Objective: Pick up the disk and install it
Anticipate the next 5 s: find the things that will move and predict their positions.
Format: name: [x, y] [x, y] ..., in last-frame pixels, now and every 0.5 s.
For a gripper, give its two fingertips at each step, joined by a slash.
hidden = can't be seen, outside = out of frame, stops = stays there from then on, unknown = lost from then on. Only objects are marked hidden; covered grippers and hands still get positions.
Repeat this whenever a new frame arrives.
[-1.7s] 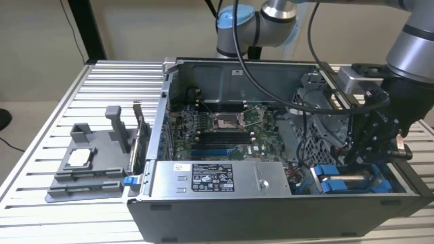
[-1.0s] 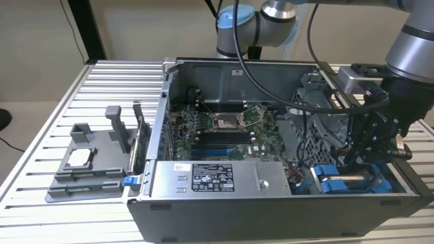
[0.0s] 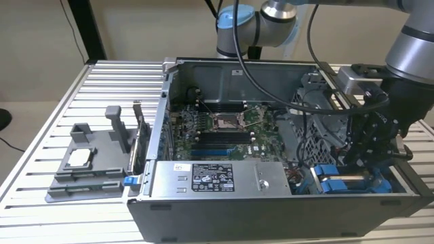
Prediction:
black drive cable: [346, 148] [348, 146] [351, 145] [353, 143] stops
gripper: [345, 144]/[367, 180] [347, 142]/[370, 178] [350, 138]/[374, 174] [358, 158]/[358, 158] stops

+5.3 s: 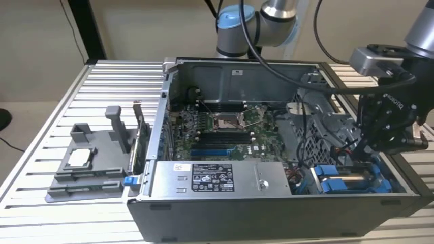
black drive cable: [355, 142] [355, 142] [356, 142] [357, 141] [358, 139] [359, 139] [361, 138] [364, 137] stops
gripper: [360, 157]/[360, 157] [363, 152]/[363, 152] [364, 148]/[364, 148] [368, 143]/[368, 143] [371, 139]/[371, 139] [367, 134]/[367, 134] [365, 130]/[365, 130] [369, 129]/[369, 129] [377, 129]/[377, 129] [386, 133]/[386, 133] [395, 139]/[395, 139]

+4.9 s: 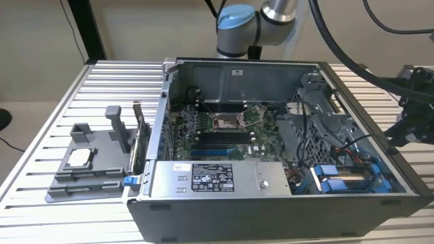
gripper: [394, 138]/[394, 138] [398, 117]/[426, 164] [401, 120]/[428, 168] [400, 123]/[425, 170] [399, 126]/[421, 172] [399, 126]/[419, 172] [399, 127]/[417, 172] stops

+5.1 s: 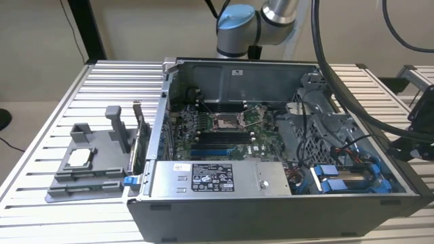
black drive cable: [367, 136] [367, 137] [367, 138] [366, 138] [361, 137] [356, 137] [351, 138] [349, 138] stops
gripper: [399, 126]/[415, 171] [399, 126]/[415, 171] [399, 126]/[415, 171] [398, 151]/[398, 151] [389, 151]/[389, 151] [381, 152]/[381, 152] [376, 152]/[376, 152] [373, 152]/[373, 152] [376, 152]/[376, 152] [370, 154]/[370, 154] [365, 157]/[365, 157]

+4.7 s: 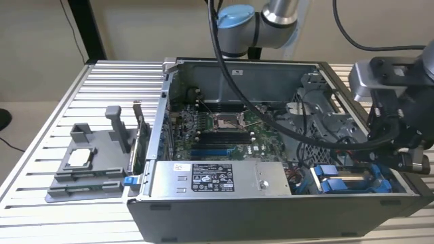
black drive cable: [347, 139] [346, 140] [346, 141] [346, 142] [346, 144] [346, 146] [346, 148] stops
gripper: [367, 155]/[367, 155] [366, 158]/[366, 158] [369, 154]/[369, 154] [365, 156]/[365, 156] [361, 158]/[361, 158] [364, 158]/[364, 158] [364, 160]/[364, 160] [364, 159]/[364, 159] [363, 158]/[363, 158] [363, 160]/[363, 160] [361, 162]/[361, 162]

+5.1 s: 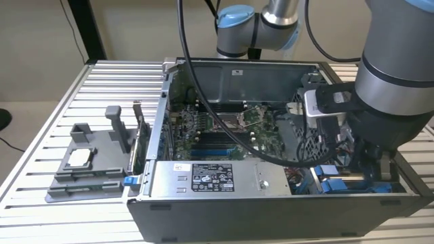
gripper: [361, 162]/[361, 162] [360, 163]/[360, 163] [359, 163]/[359, 163] [358, 163]/[358, 163] [357, 163]/[357, 163] [356, 164]/[356, 164] [355, 164]/[355, 164] [354, 166]/[354, 166] [353, 167]/[353, 167] [353, 167]/[353, 167] [351, 137]/[366, 184]

